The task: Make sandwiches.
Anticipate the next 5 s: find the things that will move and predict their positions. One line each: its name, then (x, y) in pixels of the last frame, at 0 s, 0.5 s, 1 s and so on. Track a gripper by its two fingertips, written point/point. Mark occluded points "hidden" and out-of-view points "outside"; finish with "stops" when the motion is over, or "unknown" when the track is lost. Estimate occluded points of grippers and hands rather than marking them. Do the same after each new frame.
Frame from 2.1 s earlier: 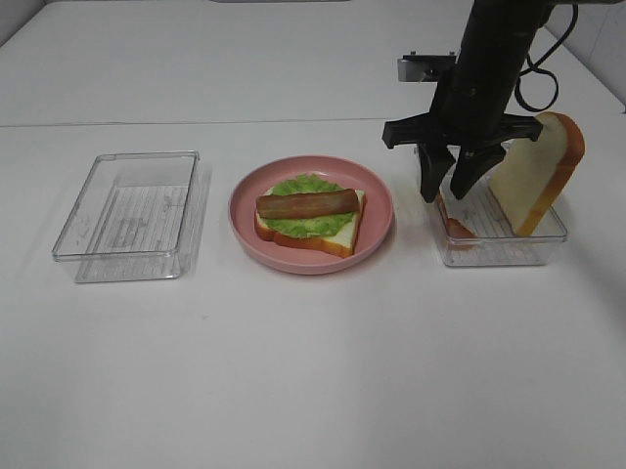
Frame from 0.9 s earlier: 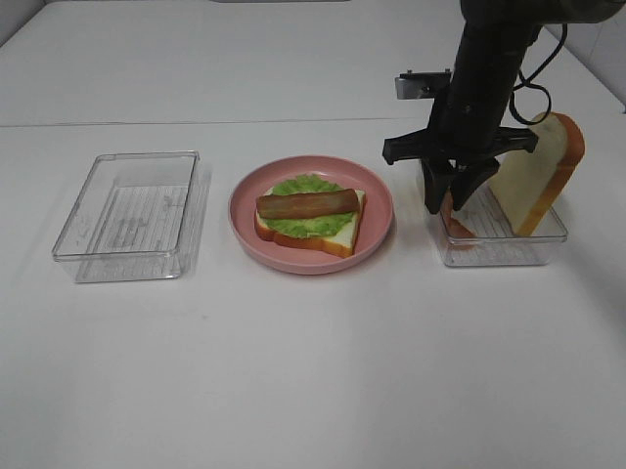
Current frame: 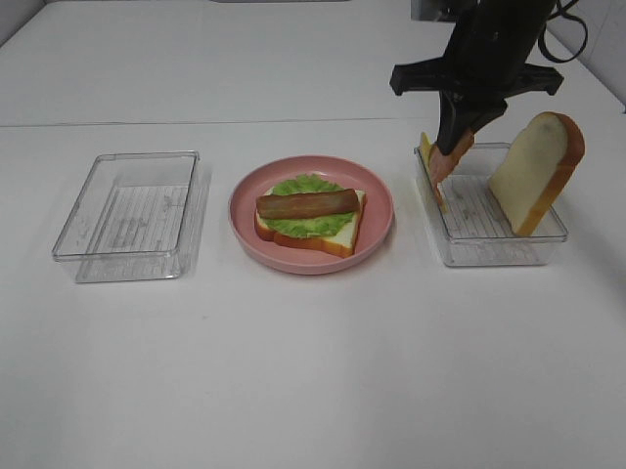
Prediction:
bacon strip: (446, 164) (357, 125) (302, 132) (277, 179) (286, 205) (291, 212) stops
black robot gripper: (444, 154)/(451, 151) (357, 112)/(362, 113) (301, 117)/(306, 121) (274, 165)/(279, 169) (294, 187)/(317, 191) (309, 157)/(358, 159) (351, 116)/(412, 110) (393, 116)/(454, 108) (406, 141)/(460, 136) (412, 161)/(445, 157) (427, 147)/(437, 144)

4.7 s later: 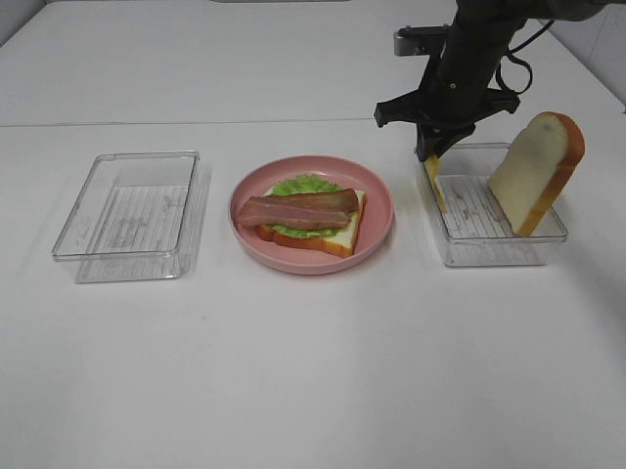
yellow cheese slice: (434, 171) (436, 147) (384, 151) (329, 157) (273, 163) (271, 168) (271, 174) (283, 186) (304, 190) (309, 197) (309, 197)
black robot gripper: (423, 161)/(433, 159) (432, 134)/(440, 131) (381, 136)/(388, 135) (327, 140)/(332, 142) (272, 144)/(277, 149) (268, 147)/(273, 152) (267, 153)/(273, 159) (293, 170)/(298, 174) (309, 169)/(329, 176) (318, 153)/(376, 164) (406, 109)/(473, 108)

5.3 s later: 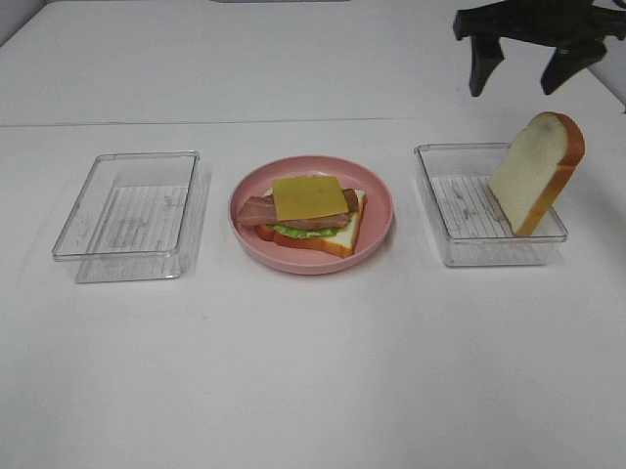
white bread slice: (537, 173) (537, 173) (537, 173) (496, 144) (455, 115) (412, 91) (338, 132) (279, 166) (276, 176) (287, 185) (297, 193)
black robot gripper: (475, 96)/(547, 94) (551, 108)/(624, 114) (525, 141)/(594, 145) (497, 112)/(550, 117) (469, 83)/(507, 90) (438, 60)/(461, 68) (366, 102)/(387, 113) (307, 139)/(326, 152) (305, 155)/(323, 167) (316, 164)/(335, 176) (322, 169)/(348, 188)

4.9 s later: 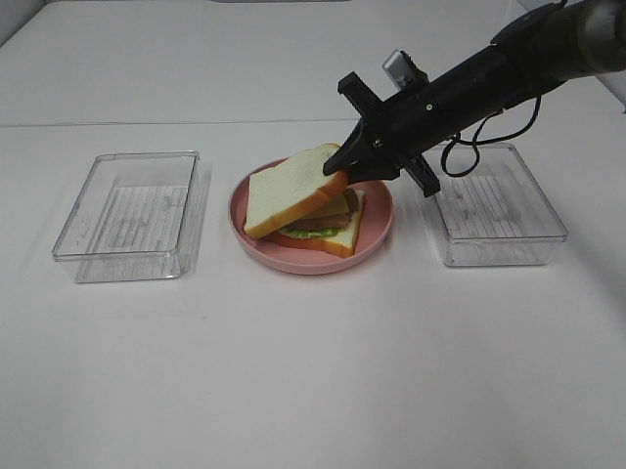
white bread slice: (295, 191) (302, 199) stops
black robot gripper: (325, 171)/(344, 183) (316, 165)/(359, 204) (366, 138)/(425, 163) (436, 101)/(509, 107) outside outside outside outside outside outside outside

